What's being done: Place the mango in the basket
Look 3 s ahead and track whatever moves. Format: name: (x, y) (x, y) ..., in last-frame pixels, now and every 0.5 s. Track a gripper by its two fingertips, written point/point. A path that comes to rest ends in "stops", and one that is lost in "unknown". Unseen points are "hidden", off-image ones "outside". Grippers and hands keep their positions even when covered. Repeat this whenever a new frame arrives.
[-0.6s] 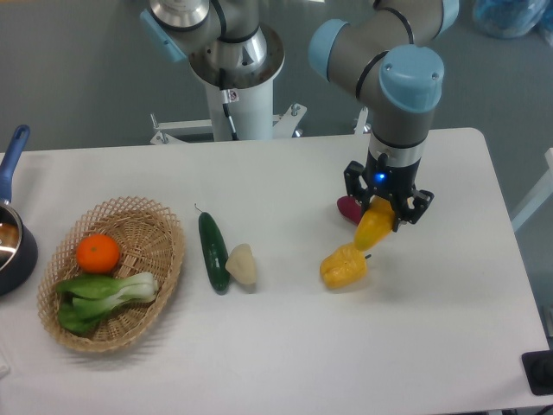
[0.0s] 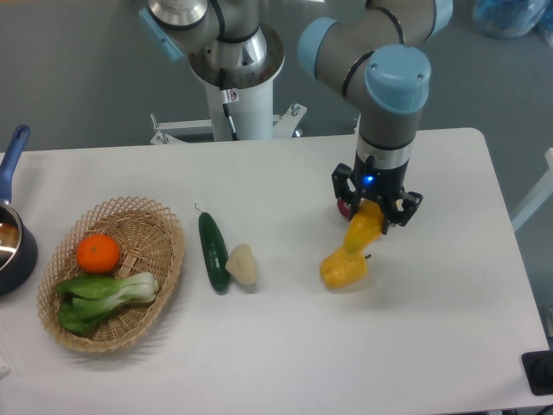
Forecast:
yellow mango: (365, 226) (307, 253) (222, 265) (165, 247) (140, 229) (139, 237) (138, 241)
gripper: (388, 225)/(367, 217) (333, 250)/(313, 241) (234, 290)/(219, 278) (168, 242)/(155, 229) (155, 241)/(126, 215) (176, 249)/(142, 226) (304, 230)/(256, 222)

